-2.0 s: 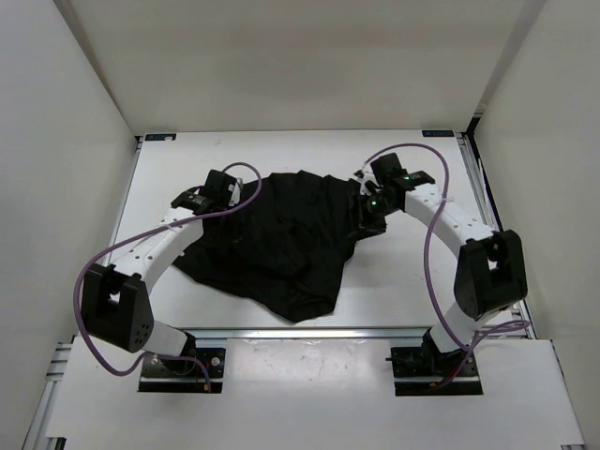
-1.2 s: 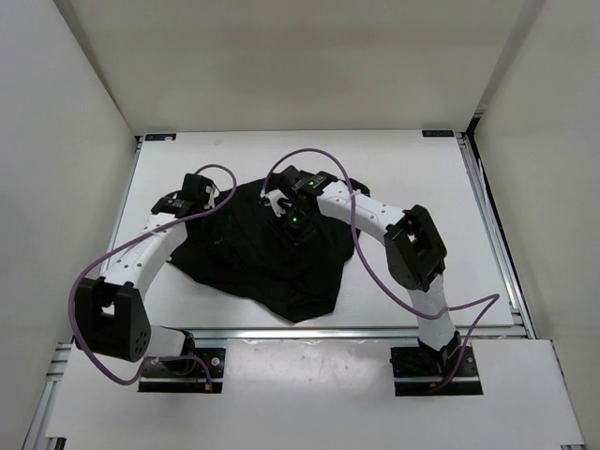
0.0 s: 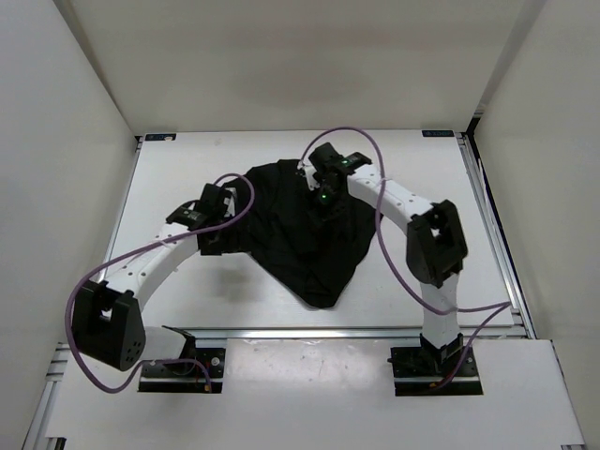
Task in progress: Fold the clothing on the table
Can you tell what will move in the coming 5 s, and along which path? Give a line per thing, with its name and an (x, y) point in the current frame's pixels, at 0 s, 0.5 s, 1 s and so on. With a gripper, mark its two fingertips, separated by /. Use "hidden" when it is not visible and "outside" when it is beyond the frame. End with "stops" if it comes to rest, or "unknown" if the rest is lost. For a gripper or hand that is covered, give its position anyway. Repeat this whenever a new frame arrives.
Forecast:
robot's left gripper: (223, 253)/(249, 251) (267, 265)/(280, 266) (294, 272)/(309, 277) (291, 279)/(308, 286) (294, 282)/(294, 282) (281, 269)/(281, 269) (280, 270)/(280, 270) (276, 276)/(276, 276) (274, 278)/(274, 278) stops
robot's right gripper: (314, 231)/(330, 222) (332, 279)/(348, 270) (325, 274)/(341, 266) (342, 258)/(360, 254) (339, 258)/(357, 253) (318, 246)/(336, 244) (319, 252)/(336, 256) (301, 263)/(317, 269) (307, 278)/(307, 278) (302, 262)/(324, 269) (318, 267)/(318, 267)

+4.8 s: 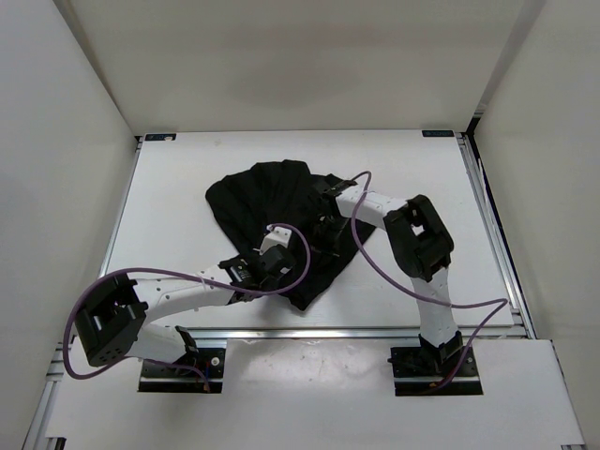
black pleated skirt: (293, 225) (312, 226) (314, 230) (311, 234) (310, 234) (309, 235) (310, 237) (311, 240) (311, 242) stops
robot's left gripper: (271, 276)/(271, 276) (264, 271)/(264, 271) (260, 265)/(260, 265) (260, 268)/(260, 268) (261, 258)/(261, 258) (261, 258)/(261, 258) (262, 258)/(262, 258) (259, 255)/(259, 255) (254, 254)/(255, 254) (253, 264)/(268, 271) (264, 247)/(278, 258)
robot's right gripper: (313, 271)/(313, 271) (362, 252)/(362, 252) (378, 287)/(386, 292) (333, 258)/(346, 258) (323, 275)/(336, 270) (322, 294)/(335, 288) (351, 306)/(364, 302) (377, 310)/(391, 306) (369, 289)/(383, 285) (357, 281)/(370, 278) (340, 288)/(353, 284)

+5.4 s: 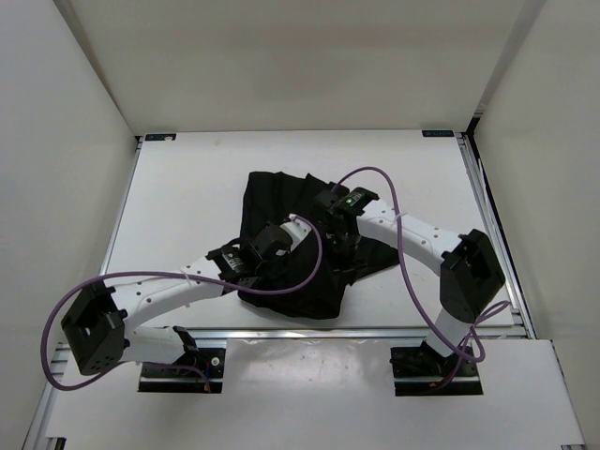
robot's left gripper: (264, 246)/(277, 259) (254, 258)/(266, 273) (254, 265)/(259, 271) (257, 247)/(257, 247) (263, 224)/(263, 224) (236, 228)/(236, 228) (236, 236)/(236, 236) (245, 242)/(245, 242) (243, 243)/(243, 243) (244, 246)/(259, 250) (255, 251)/(280, 258)
robot's right gripper: (335, 287)/(349, 283) (336, 288)/(350, 285) (339, 288)/(352, 285) (335, 286)/(351, 283) (313, 270)/(332, 267) (316, 292)/(335, 290) (294, 272)/(310, 273) (275, 270)/(291, 272) (284, 277)/(284, 277) (294, 236)/(294, 236) (362, 252)/(362, 252)

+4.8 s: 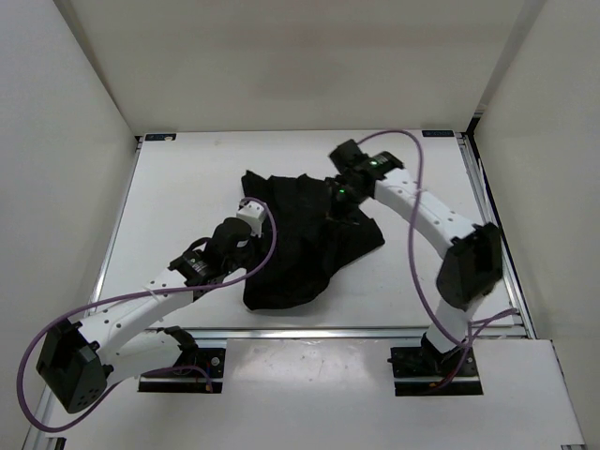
black pleated skirt: (302, 237) (322, 245) (341, 252) (342, 252) (342, 252) (339, 246) (335, 237) (338, 217) (329, 188) (312, 199) (346, 225)
robot's left gripper: (255, 248)/(280, 256) (255, 252)/(280, 259) (257, 255)/(282, 262) (256, 255)/(281, 263) (256, 257)/(281, 264) (254, 257)/(279, 264) (253, 255)/(278, 262) (263, 258)/(286, 267) (263, 256)/(286, 263) (266, 261)/(288, 268) (281, 271)/(303, 277)
robot's right gripper: (326, 232)/(326, 232) (371, 268)/(384, 275) (371, 282)/(386, 288) (379, 308)/(394, 314) (376, 301)/(389, 307) (384, 312)/(384, 312) (382, 259)/(382, 259) (354, 180)/(354, 180) (297, 138)/(297, 138) (333, 181)/(333, 181) (398, 240)/(398, 240)

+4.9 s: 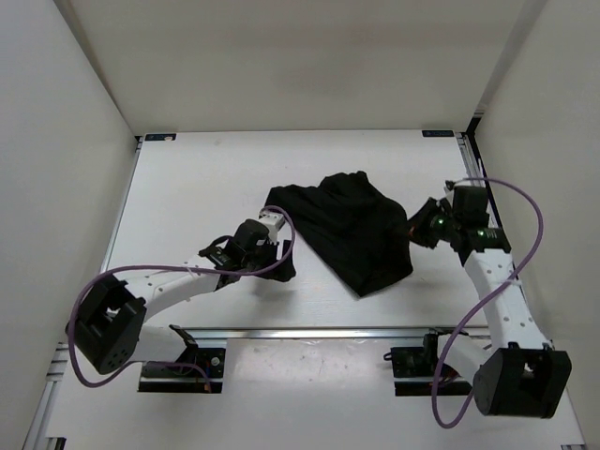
black pleated skirt: (350, 228) (335, 217) (330, 215) (337, 219) (345, 225) (349, 226) (324, 208) (313, 208) (322, 220) stops
robot's left gripper: (273, 267)/(295, 273) (277, 266)/(298, 268) (269, 267)/(291, 268) (273, 273)/(295, 275) (299, 277)/(308, 273) (312, 275)/(317, 273) (284, 249)/(284, 249) (258, 236)/(271, 232) (244, 259)/(257, 254) (258, 252)/(267, 246) (273, 254)/(273, 254)
robot's right gripper: (396, 229)/(396, 229) (355, 207)/(355, 207) (375, 163)/(375, 163) (406, 260)/(406, 260) (415, 252)/(415, 252) (419, 250)/(419, 250) (391, 251)/(391, 251) (374, 268)/(374, 268) (378, 285)/(378, 285) (380, 285)/(380, 285) (384, 282)/(384, 282)

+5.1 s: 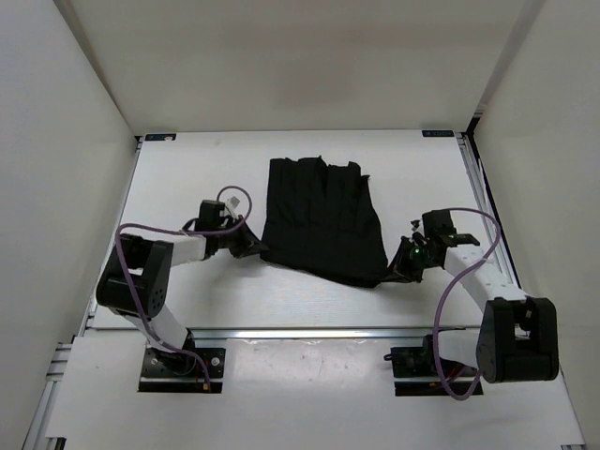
black pleated skirt: (322, 221) (316, 214) (331, 230) (335, 233) (335, 233) (335, 230) (348, 236) (358, 240) stops
robot's left gripper: (266, 248)/(266, 248) (259, 240)/(263, 238) (248, 260)/(256, 257) (259, 262)/(266, 260) (257, 261)/(264, 259) (253, 262)/(260, 260) (256, 263)/(263, 261) stops
robot's right gripper: (384, 278)/(384, 278) (387, 262)/(387, 262) (401, 291)/(407, 294) (384, 265)/(395, 267) (375, 269)/(385, 270) (379, 267)/(379, 267) (402, 276)/(404, 277) (386, 260)/(386, 260) (370, 267)/(380, 268) (341, 264)/(348, 263) (350, 250)/(359, 248)

